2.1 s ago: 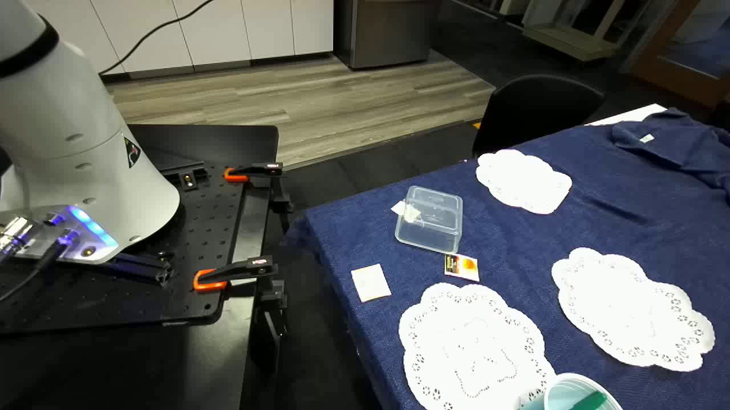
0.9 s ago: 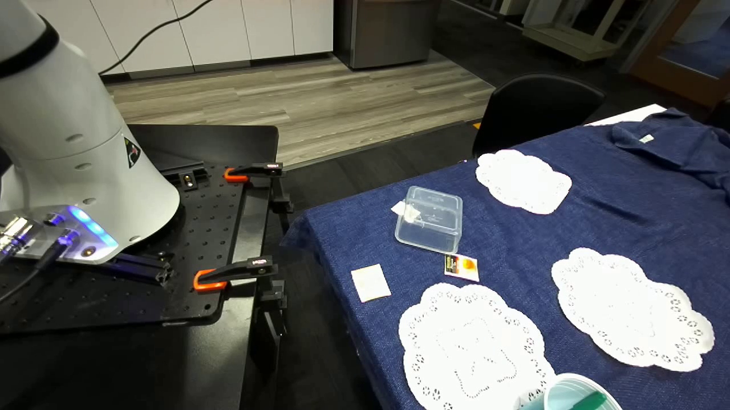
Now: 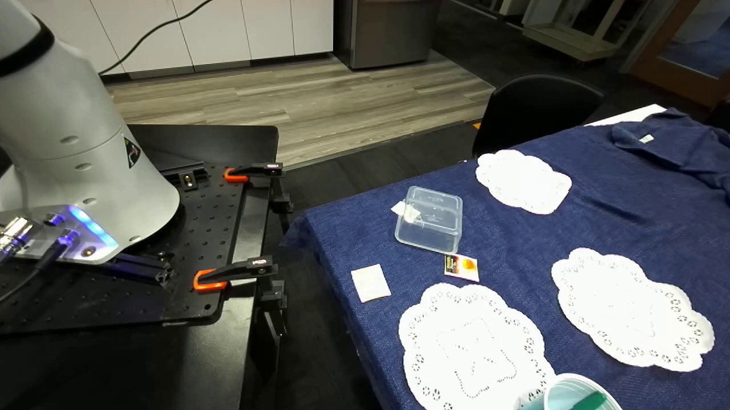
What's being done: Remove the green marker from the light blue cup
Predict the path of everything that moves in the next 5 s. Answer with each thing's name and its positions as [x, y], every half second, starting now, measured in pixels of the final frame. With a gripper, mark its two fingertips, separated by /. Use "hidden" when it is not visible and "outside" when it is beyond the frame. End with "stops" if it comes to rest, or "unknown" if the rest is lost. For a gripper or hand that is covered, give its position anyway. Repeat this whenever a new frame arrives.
gripper: outside outside [408, 37]/[409, 6] [410, 39]/[411, 7] [459, 35]/[454, 1] [666, 22]/[549, 15] outside/[643, 94] outside/[614, 171] [727, 251]/[605, 184] outside/[638, 224] outside/[638, 272]

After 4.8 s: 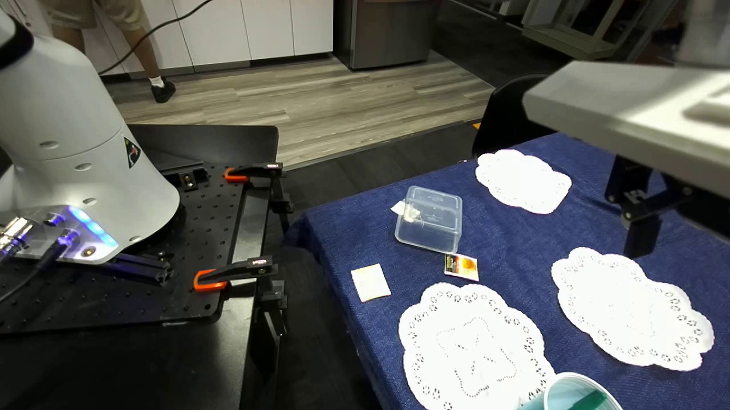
gripper: outside/[645, 256] outside/[623, 287] [666, 377]/[586, 306] [655, 378]/[579, 308] [647, 405]/[573, 328] outside/[568, 362] outside/[585, 390] outside/[600, 397] outside/[591, 382] [583, 406]/[560, 378] outside/[565, 381]

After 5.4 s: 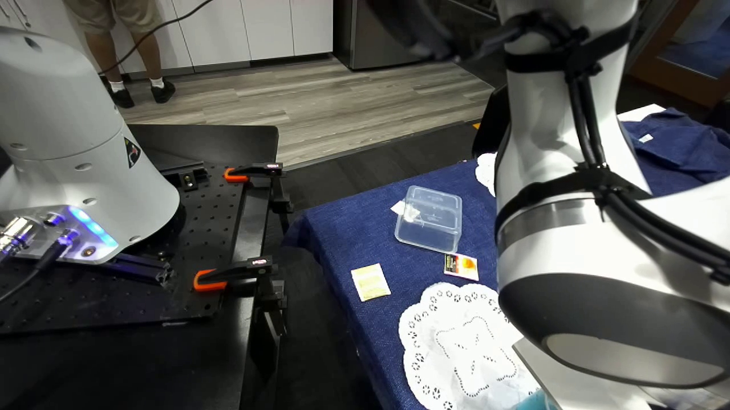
light blue cup: [562, 403] [564, 402] [561, 399] [539, 399] [532, 400] stops
gripper: outside/[583, 388] [611, 407]/[597, 391] [604, 396]/[593, 384] [581, 393]/[571, 381] outside/[583, 396] outside outside outside outside outside outside

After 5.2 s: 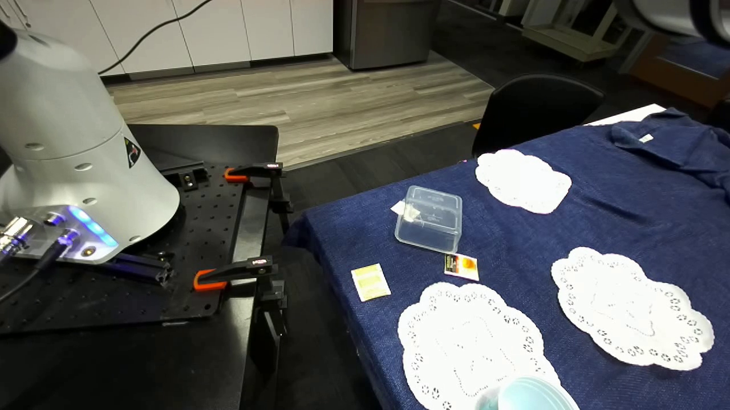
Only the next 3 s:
green marker: hidden hidden [668, 256] [634, 280] [600, 304] stops
gripper: outside outside [729, 218]/[697, 208] outside/[667, 211] outside/[670, 197] outside/[672, 184] outside/[672, 184]

